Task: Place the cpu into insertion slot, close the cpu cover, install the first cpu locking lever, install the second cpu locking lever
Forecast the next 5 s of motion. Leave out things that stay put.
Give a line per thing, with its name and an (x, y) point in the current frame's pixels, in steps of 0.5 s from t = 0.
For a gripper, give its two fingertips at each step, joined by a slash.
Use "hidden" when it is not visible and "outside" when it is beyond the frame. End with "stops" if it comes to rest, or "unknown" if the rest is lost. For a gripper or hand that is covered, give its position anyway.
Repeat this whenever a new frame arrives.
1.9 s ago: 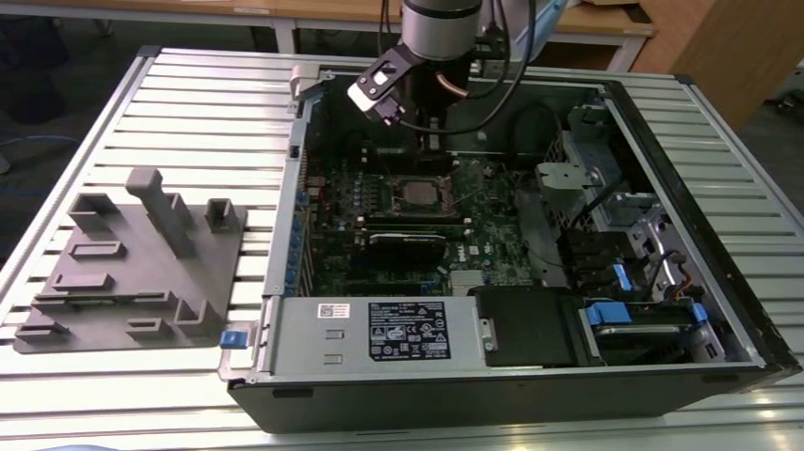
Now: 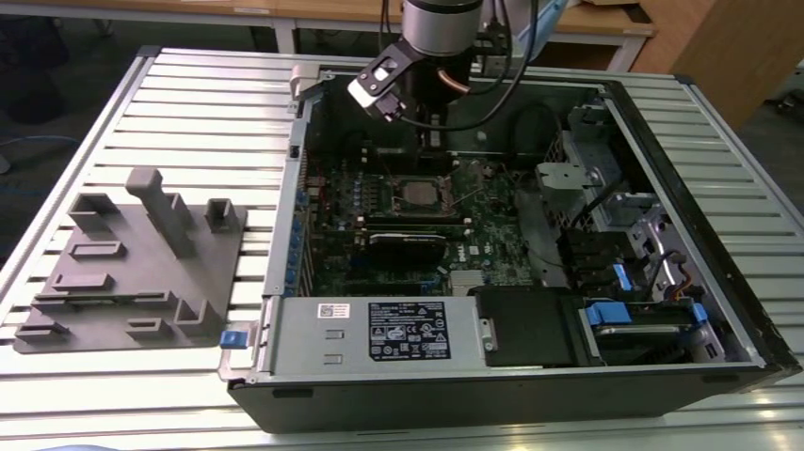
gripper: (427, 176)/(427, 176) (429, 176)/(429, 176) (434, 176)/(434, 176) (441, 176)/(441, 176) (448, 176)/(448, 175) (455, 176)/(455, 175) (463, 175)/(463, 175) (471, 175)/(471, 175) (477, 175)/(477, 175) (484, 175)/(484, 175) (491, 175)/(491, 175)

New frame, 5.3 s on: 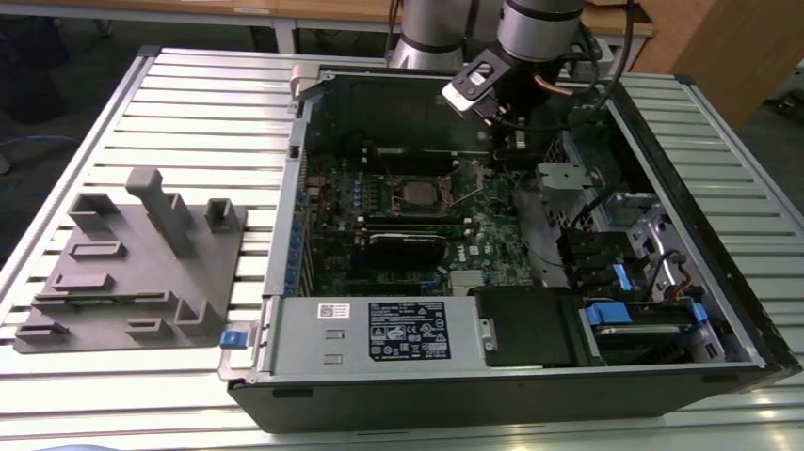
gripper: (494, 175)/(494, 175) (497, 175)/(497, 175) (497, 175)/(497, 175) (496, 178)/(496, 178) (495, 181)/(495, 181) (494, 184)/(494, 184) (494, 184)/(494, 184) (494, 184)/(493, 184) (494, 184)/(493, 184) (489, 185)/(489, 184) (477, 185)/(477, 184)

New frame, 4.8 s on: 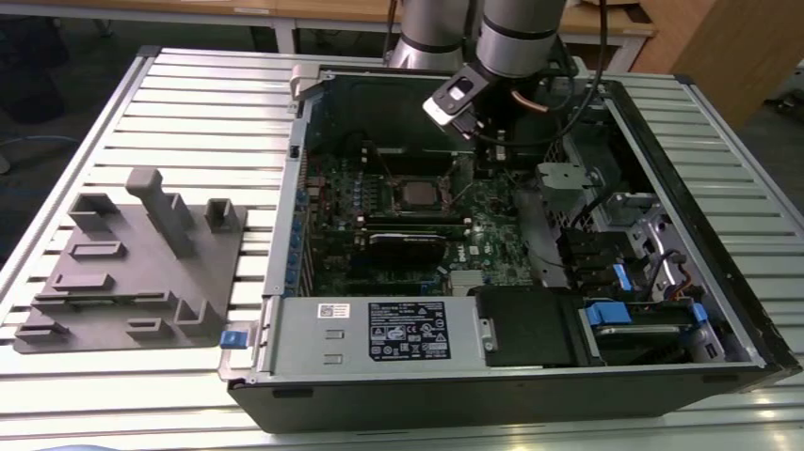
metal cpu socket cover: (459, 179) (451, 177) (435, 181) (422, 190) stops
gripper: (483, 185)/(482, 184) (469, 185)/(469, 184) (456, 185)/(456, 185) (448, 185)/(448, 185) (448, 185)/(448, 185) (444, 186)/(444, 185) (442, 186)/(442, 186) (440, 186)/(440, 186) (434, 188)/(434, 188) (430, 192)/(430, 191) (427, 194)/(427, 194)

